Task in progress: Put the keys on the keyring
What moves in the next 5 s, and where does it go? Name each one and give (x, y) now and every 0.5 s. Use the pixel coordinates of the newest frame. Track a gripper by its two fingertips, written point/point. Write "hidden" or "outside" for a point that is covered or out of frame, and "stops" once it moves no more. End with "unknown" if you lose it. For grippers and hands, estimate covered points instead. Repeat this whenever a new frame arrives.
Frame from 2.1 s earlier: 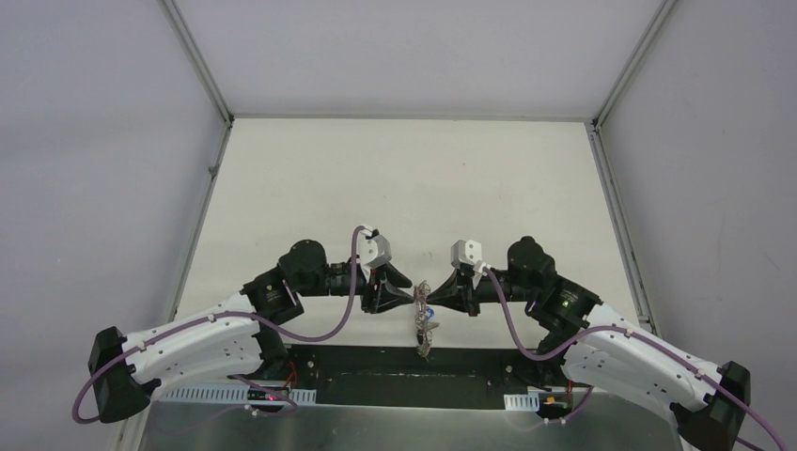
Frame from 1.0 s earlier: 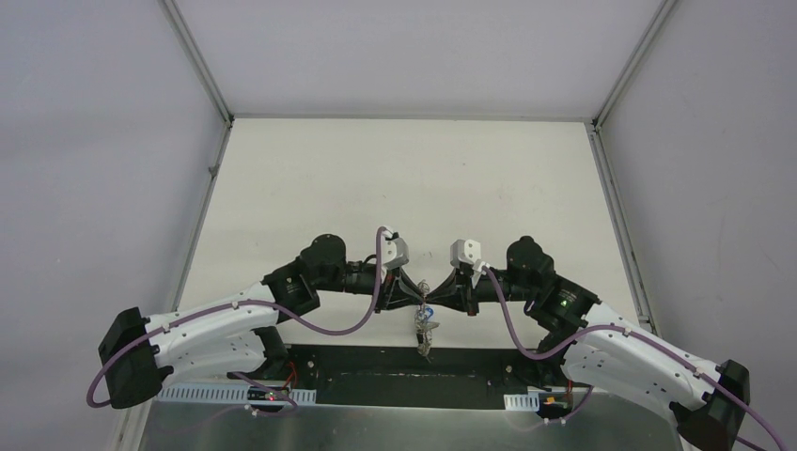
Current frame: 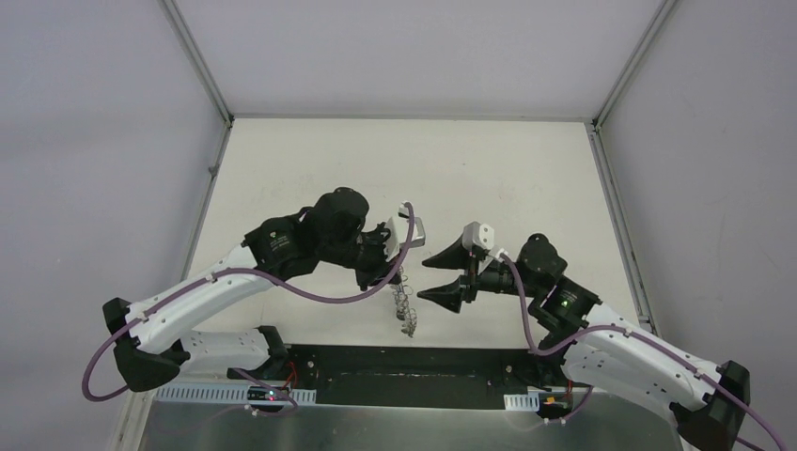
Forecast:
metal keyring holder with keys: (402, 301) (391, 295) (385, 298) (383, 299) (379, 305) (382, 305) (383, 307) (386, 308) (389, 309) (386, 307) (381, 304)
robot's left gripper: (404, 279)/(404, 279) (393, 267)/(393, 268) (384, 273)/(384, 273) (382, 274)/(382, 275) (380, 277)/(380, 277) (375, 263)/(380, 283) (365, 266)/(371, 291) (389, 282)/(389, 282) (392, 283)/(392, 283) (384, 271)/(384, 271) (377, 272)/(377, 272)
robot's right gripper: (417, 291)/(422, 264) (402, 270)/(404, 260) (389, 275)/(389, 268) (381, 274)/(381, 271) (377, 274)/(377, 274) (377, 277)/(377, 277) (379, 278)/(379, 278) (384, 281)/(384, 281) (393, 283)/(394, 272) (398, 289)/(400, 273) (388, 281)/(388, 273)

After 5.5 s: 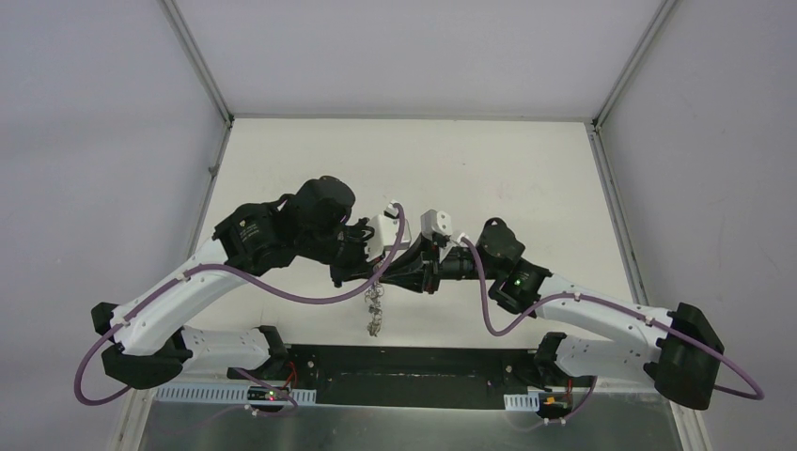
robot's left gripper: (378, 275)/(378, 275) (377, 278)/(377, 278) (369, 275)/(371, 296) (379, 275)/(380, 285) (387, 279)/(387, 283) (383, 279)/(384, 286) (387, 283)/(388, 290) (386, 286)/(386, 287) (381, 282)/(381, 282) (373, 274)/(373, 275) (367, 271)/(367, 271)
robot's right gripper: (378, 278)/(378, 273) (376, 279)/(376, 279) (381, 281)/(381, 281) (383, 281)/(383, 281) (384, 283)/(384, 283) (384, 285)/(384, 285) (384, 285)/(384, 285) (384, 285)/(384, 285) (389, 290)/(389, 264) (386, 285)/(387, 262) (373, 274)/(374, 261)

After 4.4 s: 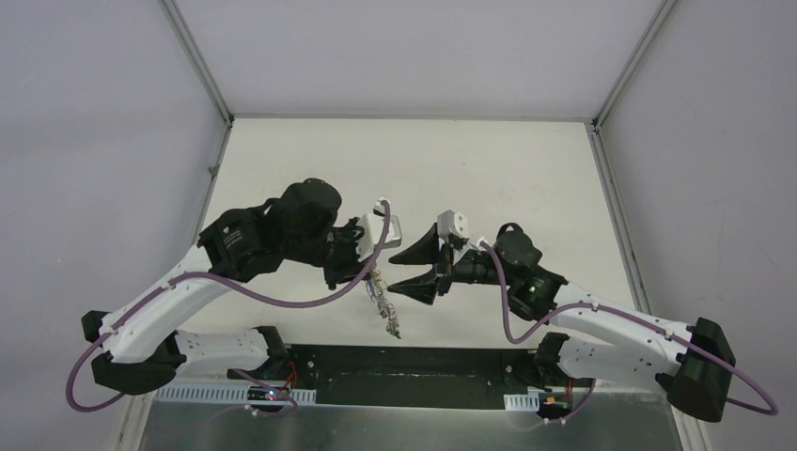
metal keyring holder with keys: (380, 298) (371, 296) (376, 299) (377, 300) (371, 301) (360, 305) stops
robot's left gripper: (374, 275)/(374, 275) (366, 272)/(366, 272) (364, 271)/(364, 272) (360, 276)/(360, 276) (359, 279)/(359, 279) (359, 281)/(359, 281) (359, 282)/(359, 282) (358, 283)/(358, 283) (354, 267)/(359, 287) (345, 276)/(351, 295) (353, 279)/(356, 288)
robot's right gripper: (387, 285)/(388, 261) (375, 275)/(376, 261) (365, 268)/(365, 265) (366, 275)/(366, 271) (366, 281)/(366, 272) (361, 277)/(361, 275) (359, 280)/(359, 275) (356, 279)/(356, 279) stops

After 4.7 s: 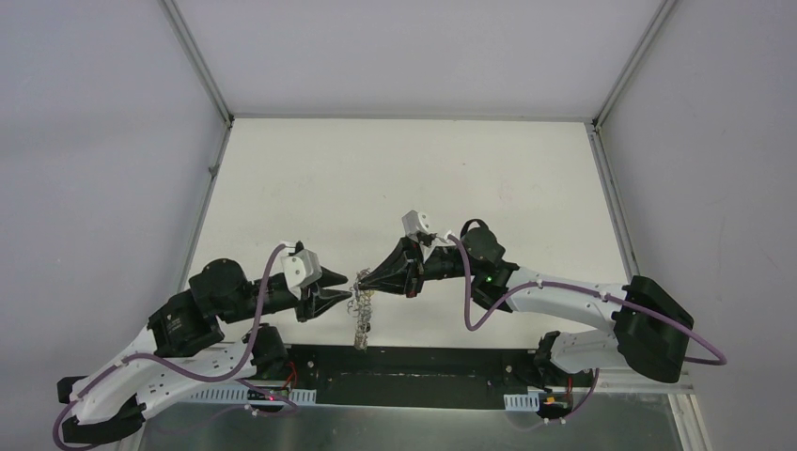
metal keyring holder with keys: (362, 309) (365, 309) (368, 309) (363, 305) (357, 300) (356, 305) (350, 297) (358, 302) stops
robot's left gripper: (349, 280)/(353, 291) (357, 280)/(359, 286) (361, 285)/(361, 285) (358, 282)/(358, 282) (353, 273)/(353, 273) (358, 273)/(358, 273) (356, 273)/(356, 273) (353, 278)/(353, 278) stops
robot's right gripper: (358, 284)/(358, 284) (358, 284)/(358, 284) (359, 285)/(359, 285) (363, 290)/(361, 266) (364, 287)/(363, 261) (361, 280)/(361, 266) (355, 276)/(355, 275) stops

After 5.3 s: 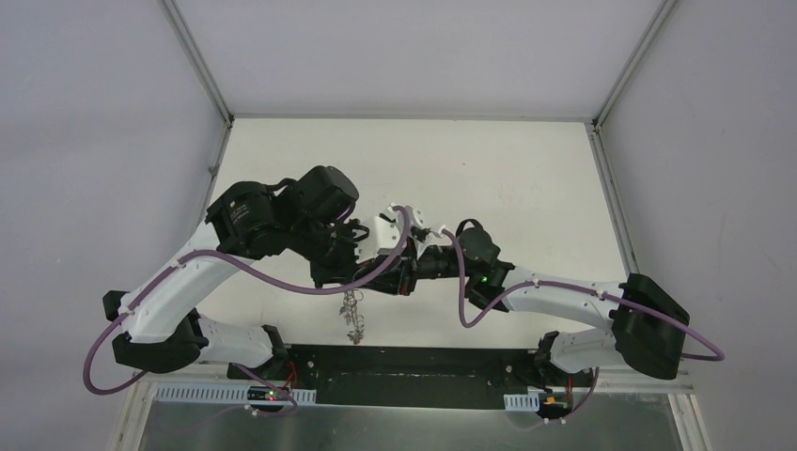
robot's left gripper: (355, 283)/(355, 283) (354, 279)/(355, 289) (337, 276)/(341, 299) (346, 277)/(348, 289) (352, 280)/(353, 285) (349, 283)/(351, 289) (347, 287)/(347, 287) (347, 281)/(349, 291) (350, 286)/(350, 286) stops

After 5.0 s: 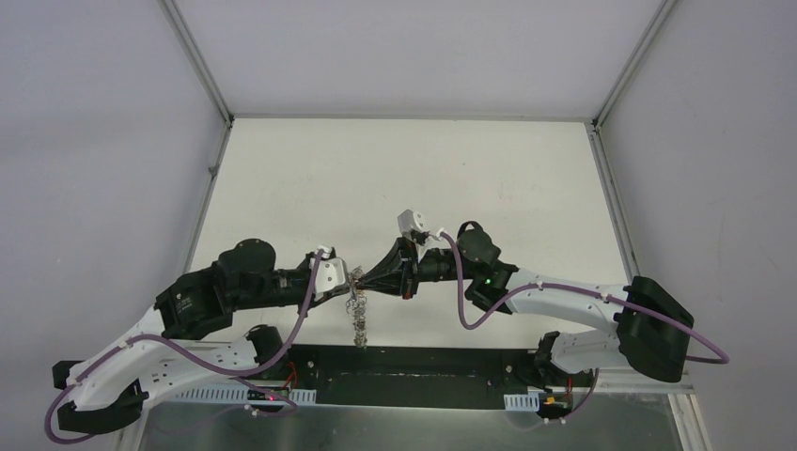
robot's left gripper: (351, 288)/(351, 288) (344, 280)/(348, 301) (342, 273)/(347, 289) (358, 276)/(360, 282) (358, 280)/(358, 281) (359, 280)/(360, 283) (355, 282)/(355, 282) (352, 278)/(352, 278) (345, 280)/(345, 280) stops
robot's right gripper: (355, 283)/(355, 283) (355, 283)/(355, 283) (357, 280)/(357, 280) (357, 280)/(357, 280) (358, 281)/(358, 281) (359, 281)/(359, 281) (360, 286)/(359, 273) (363, 283)/(363, 266) (354, 283)/(353, 271) (345, 281)/(345, 275) (343, 282)/(343, 282)

